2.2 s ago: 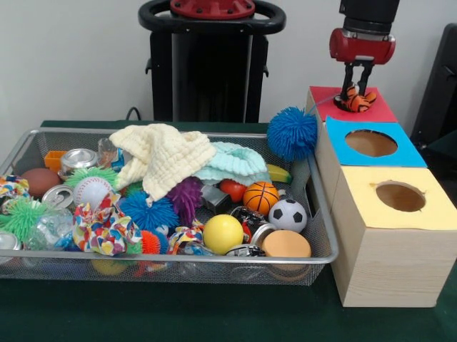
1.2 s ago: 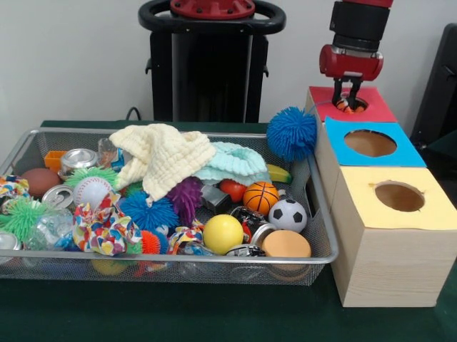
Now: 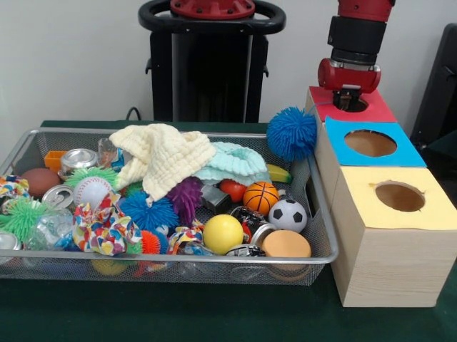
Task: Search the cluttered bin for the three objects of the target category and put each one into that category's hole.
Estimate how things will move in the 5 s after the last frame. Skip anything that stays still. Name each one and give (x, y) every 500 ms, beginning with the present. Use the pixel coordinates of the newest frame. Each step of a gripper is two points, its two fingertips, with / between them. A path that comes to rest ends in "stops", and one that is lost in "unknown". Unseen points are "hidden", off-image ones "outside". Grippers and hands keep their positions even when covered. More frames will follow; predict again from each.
blue spiky rubber ball: (291, 134) (281, 168) (279, 179) stops
gripper: (339, 124)/(336, 124) (348, 126)/(333, 125) (348, 126)/(333, 125) (346, 126)/(335, 125) (344, 125)/(344, 125) (343, 119)/(343, 119) (341, 95)/(341, 95) (339, 82)/(339, 82) (332, 82)/(332, 82) (334, 96)/(334, 96) (333, 100)/(333, 100)

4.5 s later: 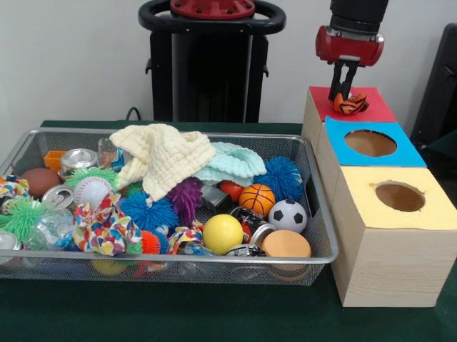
gripper: (334, 96)/(334, 96) (333, 100)/(333, 100) (336, 99)/(336, 99) (347, 95)/(347, 95) (344, 99)/(344, 99) (338, 109)/(338, 109) (336, 116)/(336, 116) (347, 119)/(335, 118) (349, 119)/(334, 118) (345, 119)/(338, 118) (342, 118)/(342, 118)

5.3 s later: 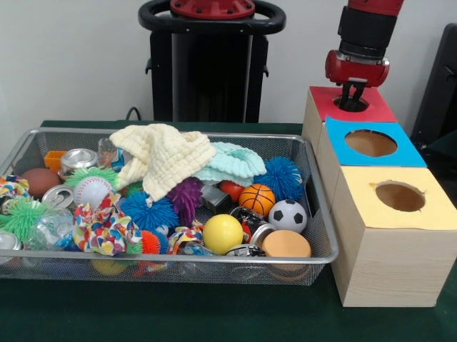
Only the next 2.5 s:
gripper: (343, 117)/(343, 117) (339, 105)/(339, 105) (340, 96)/(340, 96) (340, 83)/(340, 83) (342, 71)/(342, 71) (321, 71)/(321, 71)

